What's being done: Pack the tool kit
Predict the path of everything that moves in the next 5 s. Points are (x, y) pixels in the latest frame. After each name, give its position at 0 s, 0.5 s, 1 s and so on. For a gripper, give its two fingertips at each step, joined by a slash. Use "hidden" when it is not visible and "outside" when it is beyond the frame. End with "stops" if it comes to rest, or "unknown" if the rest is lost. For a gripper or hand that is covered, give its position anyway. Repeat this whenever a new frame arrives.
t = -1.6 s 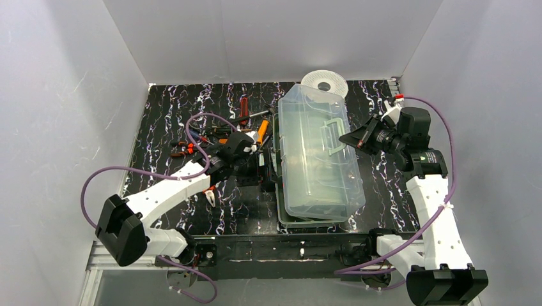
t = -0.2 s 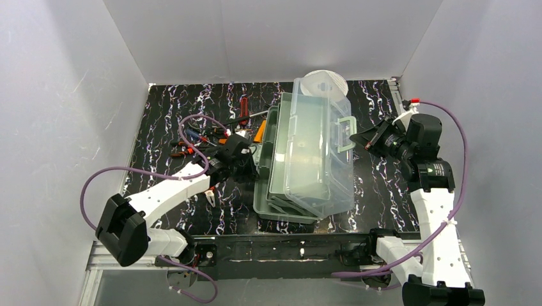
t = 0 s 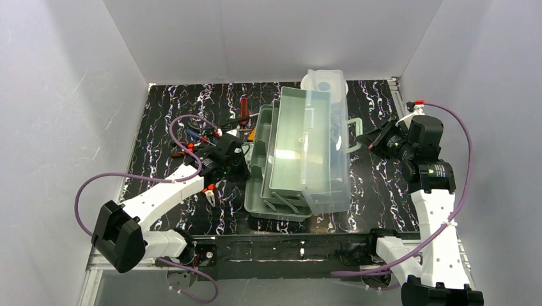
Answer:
green cantilever toolbox with clear lid: (300, 149) (303, 149) (306, 152) (310, 157) (312, 158) (314, 159) (311, 159) (322, 134) (351, 132) (344, 151) (327, 152)
left gripper: (248, 173)/(248, 166) (244, 174)/(244, 167) (241, 175)/(241, 168) (242, 176)/(242, 168) (243, 177)/(243, 169) (246, 178)/(245, 170) (243, 175)/(243, 167) (250, 152)/(249, 144) (281, 149)/(280, 141) (276, 163)/(276, 156) (261, 170)/(261, 162)
right gripper: (356, 137)/(358, 141) (365, 145)/(367, 150) (374, 150)/(377, 156) (378, 147)/(384, 156) (374, 146)/(381, 156) (376, 154)/(381, 161) (378, 164)/(380, 169) (394, 143)/(397, 149) (416, 134)/(418, 140) (404, 157)/(407, 163) (387, 155)/(390, 160)

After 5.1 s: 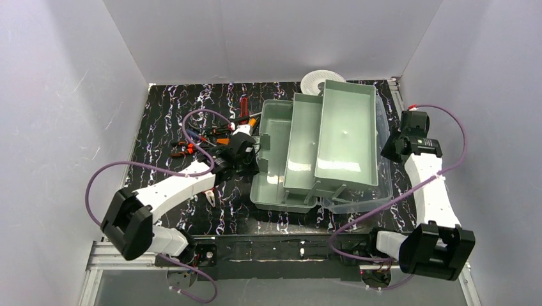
green cantilever toolbox with clear lid: (322, 150) (337, 142) stops
orange and black combination pliers: (207, 186) (207, 186) (207, 186) (207, 186) (207, 186) (207, 186) (216, 172) (228, 155) (257, 153) (277, 162) (291, 167)
left gripper: (257, 171)/(257, 163) (269, 166)/(268, 158) (272, 166)/(269, 138) (236, 157)/(237, 138) (205, 180)/(213, 169) (199, 184)/(206, 178) (208, 171)/(213, 165) (218, 156)/(221, 150) (252, 153)/(253, 147) (272, 158)/(273, 150) (265, 157)/(269, 147)
right gripper: (382, 151)/(385, 156) (394, 125)/(401, 136) (387, 119)/(398, 137) (323, 126)/(337, 139) (304, 145)/(320, 156) (312, 151)/(328, 165) (316, 151)/(331, 166) (320, 150)/(333, 166) (325, 148)/(337, 166) (330, 147)/(342, 166) (332, 147)/(343, 166)

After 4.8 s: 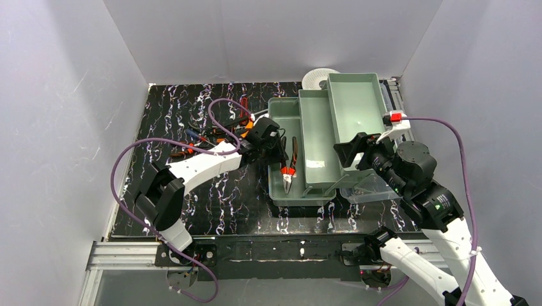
orange and black long-nose pliers: (187, 149) (187, 149) (187, 149) (187, 149) (187, 149) (202, 142) (225, 130) (262, 133) (294, 142) (316, 146) (328, 151)
left gripper: (284, 161)/(285, 152) (240, 150)/(247, 139) (196, 139)/(208, 126) (175, 152)/(188, 138) (174, 154)/(182, 145) (190, 144)/(195, 138) (214, 128)/(217, 123) (255, 126)/(256, 121) (290, 131)/(292, 127) (313, 136)/(314, 131) (311, 132)/(311, 124)
right gripper: (334, 147)/(345, 167) (329, 148)/(340, 166) (324, 148)/(335, 165) (327, 151)/(338, 168) (329, 151)/(340, 169) (327, 151)/(338, 169) (323, 151)/(334, 168) (320, 151)/(332, 167) (326, 151)/(337, 168) (341, 148)/(349, 169) (349, 146)/(355, 168)

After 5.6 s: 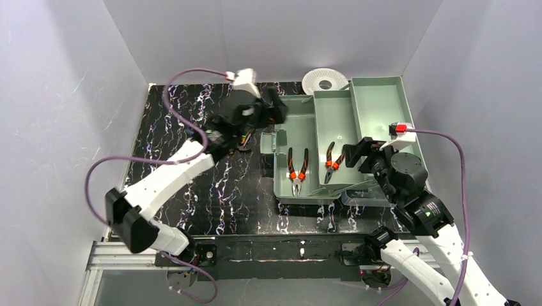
blue and red screwdriver: (202, 139) (202, 139) (202, 139) (201, 140) (198, 141) (223, 126) (263, 122) (290, 134) (298, 151) (299, 159) (299, 159)
left gripper: (282, 121)/(283, 103) (221, 125)/(231, 111) (196, 134)/(210, 121) (191, 138)/(201, 129) (192, 142)/(198, 136) (221, 133)/(224, 128) (263, 131)/(265, 126) (289, 141)/(294, 136) (285, 140)/(287, 127) (223, 127)/(232, 113) (206, 126)/(221, 109)

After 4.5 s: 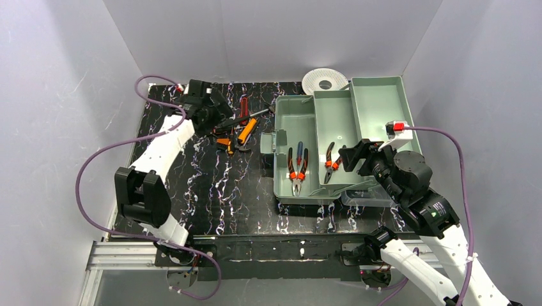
black wire stripper pliers: (211, 129) (211, 129) (211, 129) (211, 129) (210, 132) (209, 133) (222, 129) (260, 130) (292, 134) (294, 138) (290, 140)
left gripper: (220, 127)/(230, 112) (205, 126)/(221, 109) (196, 128)/(213, 115) (192, 131)/(207, 119) (190, 134)/(200, 123) (188, 135)/(195, 126) (206, 129)/(210, 123) (249, 127)/(251, 123) (282, 131)/(283, 126) (283, 136)/(286, 131) (278, 140)/(284, 134)
right gripper: (339, 150)/(347, 171) (339, 150)/(348, 171) (340, 150)/(348, 172) (339, 150)/(347, 171) (338, 150)/(346, 171) (337, 150)/(346, 171) (333, 151)/(343, 171) (324, 153)/(336, 171) (316, 152)/(329, 169) (319, 149)/(332, 167) (328, 146)/(339, 166)

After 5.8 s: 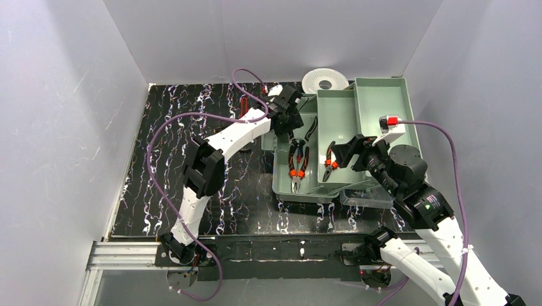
yellow and black screwdriver: hidden (230, 143) (230, 143) (230, 143) (229, 142) (236, 135) (263, 128) (283, 127) (300, 127) hidden hidden
left gripper: (289, 135)/(299, 127) (281, 128)/(292, 117) (254, 134)/(268, 125) (228, 140)/(243, 132) (225, 140)/(232, 138) (231, 135)/(236, 132) (261, 130)/(264, 126) (282, 128)/(286, 124) (284, 136)/(289, 128) (261, 136)/(268, 126) (240, 133)/(248, 123)
right gripper: (331, 147)/(341, 167) (332, 147)/(342, 167) (331, 148)/(341, 168) (330, 149)/(341, 168) (330, 149)/(340, 168) (314, 152)/(328, 168) (286, 149)/(302, 158) (279, 143)/(293, 151) (295, 139)/(299, 143) (328, 134)/(332, 138) (352, 129)/(357, 134)

